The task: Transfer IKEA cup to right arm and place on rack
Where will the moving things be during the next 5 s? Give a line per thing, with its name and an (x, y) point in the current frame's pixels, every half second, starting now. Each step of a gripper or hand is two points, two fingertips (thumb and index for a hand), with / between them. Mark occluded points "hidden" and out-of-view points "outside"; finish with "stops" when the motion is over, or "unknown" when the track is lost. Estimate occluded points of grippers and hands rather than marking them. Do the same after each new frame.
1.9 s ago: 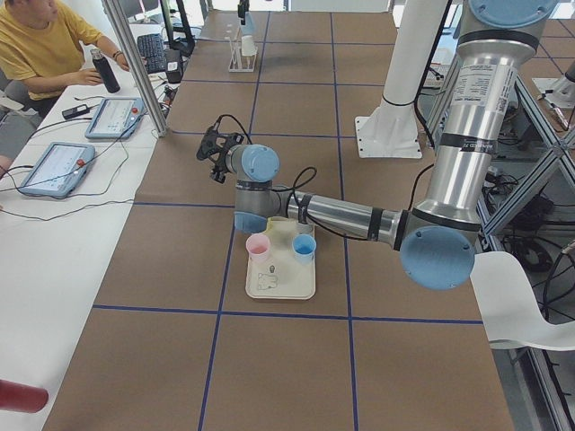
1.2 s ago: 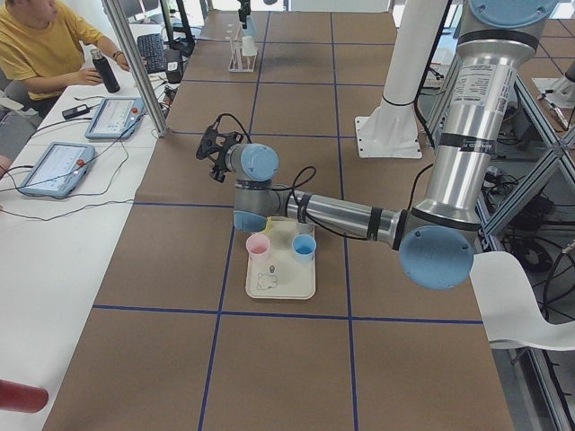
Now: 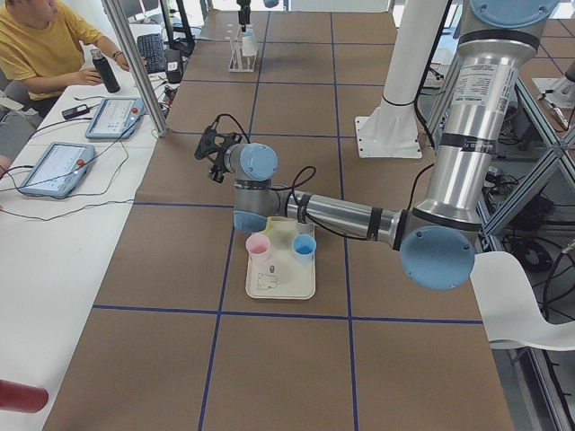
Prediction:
blue cup: (304, 249) (304, 249) (304, 249) (304, 249) (304, 249) (304, 249) (301, 247) (294, 243) (279, 204) (262, 153) (273, 110)
robot's left gripper: (211, 167)/(221, 147) (199, 200)/(214, 182) (221, 250)/(233, 232) (252, 258)/(261, 240) (272, 267)/(282, 243) (294, 264)/(302, 241) (301, 264)/(306, 247) (296, 254)/(297, 254) (271, 224)/(272, 223) (261, 162)/(262, 161) (279, 98)/(279, 98)
robot's right gripper: (246, 33)/(250, 26) (248, 31)/(253, 25) (260, 45)/(265, 39) (263, 51)/(268, 44) (264, 52)/(269, 46) (264, 52)/(269, 45) (264, 52)/(269, 46) (263, 52)/(269, 46) (264, 53)/(269, 46) (269, 56)/(274, 50) (275, 59)/(282, 60)

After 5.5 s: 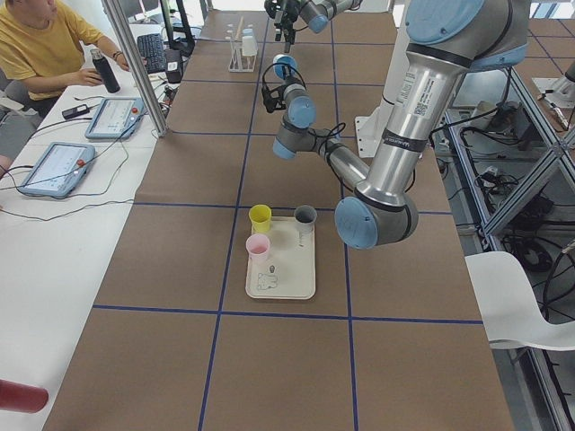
blue cup: (285, 66) (290, 54) (296, 42) (299, 37) (302, 35) (305, 34) (306, 33) (306, 33) (287, 33) (268, 33) (252, 32)
human hand on the right: (121, 66)/(128, 70) (121, 66)/(128, 70) (121, 66)/(128, 70) (121, 66)/(128, 70) (121, 66)/(128, 70) (121, 66)/(128, 70) (124, 67)/(137, 67) (128, 68)/(147, 63) (131, 68)/(148, 63) (135, 68)/(149, 64) (138, 67)/(150, 65)
robot's left gripper: (287, 76)/(287, 75) (292, 57)/(292, 56) (299, 49)/(299, 48) (303, 45)/(303, 45) (306, 44)/(306, 44) (308, 44)/(308, 43) (310, 43)/(309, 42) (310, 43)/(309, 39) (304, 58)/(298, 39) (286, 73)/(282, 53) (278, 78)/(275, 58)
robot's right gripper: (279, 43)/(287, 54) (285, 29)/(294, 47) (294, 24)/(303, 45) (295, 23)/(304, 45) (297, 23)/(307, 45) (298, 22)/(308, 44) (298, 23)/(308, 44) (300, 26)/(307, 42) (296, 26)/(303, 42) (270, 36)/(275, 48) (249, 29)/(252, 33)

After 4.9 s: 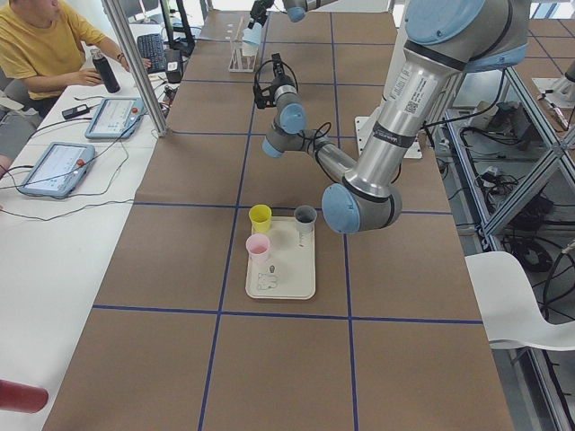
blue cup: (252, 33) (252, 23) (252, 12) (253, 15) (253, 16) (253, 15) (252, 14) (252, 13) (251, 14) (251, 17) (252, 20)
robot's left gripper: (278, 77)/(275, 57) (274, 84)/(273, 63) (274, 86)/(272, 65) (274, 89)/(272, 68) stops
robot's right gripper: (251, 30)/(255, 35) (244, 13)/(246, 10) (252, 12)/(253, 6) (255, 17)/(256, 12) (252, 18)/(254, 13) (252, 15)/(254, 11) (251, 15)/(253, 10) (249, 15)/(251, 10) (250, 16)/(252, 11) (250, 19)/(252, 15) (251, 22)/(253, 17)

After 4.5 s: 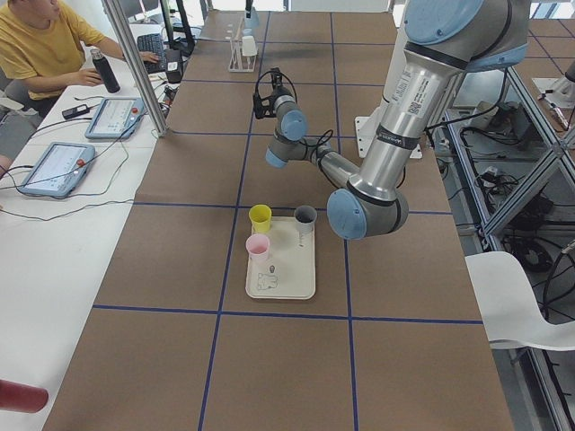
blue cup: (251, 17) (252, 20) (253, 23) (253, 27) (252, 32) stops
human hand on the right: (146, 61)/(159, 59) (145, 61)/(158, 59) (144, 62)/(157, 59) (138, 62)/(150, 59) (123, 59)/(133, 58) (104, 51)/(111, 53) (94, 45)/(100, 48) (100, 47)/(108, 47) (105, 48)/(115, 46) stops
robot's left gripper: (275, 93)/(273, 72) (275, 92)/(273, 71) (275, 92)/(273, 71) (274, 91)/(273, 70) (262, 102)/(263, 80) (232, 137)/(239, 115) (198, 174)/(210, 154) (198, 211)/(211, 193) (214, 239)/(228, 222) (236, 248)/(249, 229) (238, 261)/(250, 242)
robot's right gripper: (250, 19)/(252, 15) (251, 22)/(253, 17) (252, 26)/(254, 21) (252, 27)/(254, 21) (251, 26)/(253, 19) (250, 23)/(253, 17) (256, 31)/(260, 25) (258, 35)/(262, 30) stops

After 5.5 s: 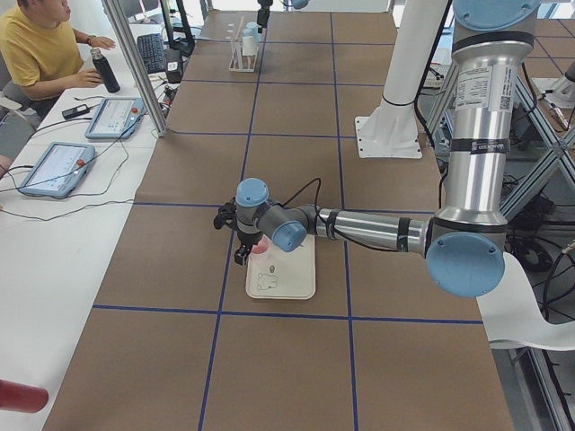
pink cup: (258, 248) (255, 246) (253, 245) (241, 229) (247, 171) (255, 120) (268, 82) (276, 62) (282, 53) (288, 44) (294, 39)
human hand on the right: (105, 48)/(115, 46) (105, 48)/(115, 46) (105, 48)/(115, 46) (105, 48)/(115, 46) (105, 48)/(115, 46) (105, 48)/(115, 46) (104, 48)/(114, 46) (103, 48)/(113, 46) (103, 48)/(113, 45) (102, 48)/(112, 45) (87, 61)/(96, 57)
robot's left gripper: (244, 262)/(254, 245) (249, 259)/(254, 251) (247, 250)/(247, 249) (236, 237)/(236, 236) (235, 178)/(235, 177) (256, 129)/(256, 128) (275, 98)/(275, 98) (282, 76)/(282, 76) (284, 71)/(284, 70) (291, 58)/(290, 58) (297, 50)/(297, 50)
robot's right gripper: (262, 35)/(266, 30) (261, 35)/(266, 30) (261, 35)/(266, 30) (262, 37)/(266, 32) (263, 45)/(268, 40) (259, 45)/(266, 42) (263, 46)/(271, 46) (267, 37)/(276, 44) (274, 26)/(283, 40) (287, 22)/(295, 41) (295, 19)/(302, 42)

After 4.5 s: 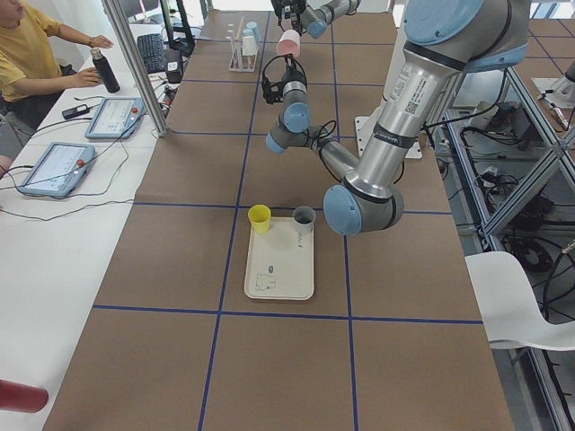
pink cup: (288, 44) (294, 39) (299, 34) (299, 35) (295, 36) (280, 43) (262, 45) (239, 33) (220, 23) (209, 16) (213, 17)
human hand on the left: (95, 69)/(102, 76) (94, 69)/(102, 76) (93, 68)/(102, 75) (79, 63)/(89, 67) (67, 65)/(77, 66) (61, 88)/(69, 90) (56, 106)/(62, 109) (60, 101)/(65, 106) (56, 80)/(62, 84) (52, 62)/(58, 66) outside
human hand on the right: (102, 48)/(112, 45) (87, 60)/(96, 57) (71, 73)/(80, 70) (63, 74)/(70, 71) (57, 75)/(64, 72) (59, 81)/(67, 78) (61, 86)/(69, 83) (60, 83)/(67, 83) (52, 58)/(59, 60) (52, 36)/(58, 39) (66, 37)/(72, 40)
robot's left gripper: (290, 58)/(290, 58) (297, 50)/(297, 50) (302, 47)/(302, 47) (302, 47)/(301, 46) (302, 52)/(300, 42) (289, 67)/(284, 45) (269, 94)/(268, 71) (248, 115)/(251, 91) (227, 140)/(235, 116) (220, 157)/(230, 133) (220, 158)/(230, 134)
robot's right gripper: (287, 22)/(294, 41) (295, 19)/(302, 42) (298, 20)/(305, 43) (299, 24)/(305, 43) (300, 26)/(305, 42) (290, 27)/(295, 43) (264, 42)/(267, 53) (240, 35)/(243, 38) (221, 20)/(224, 16) (210, 16)/(213, 11) (219, 21)/(221, 16)

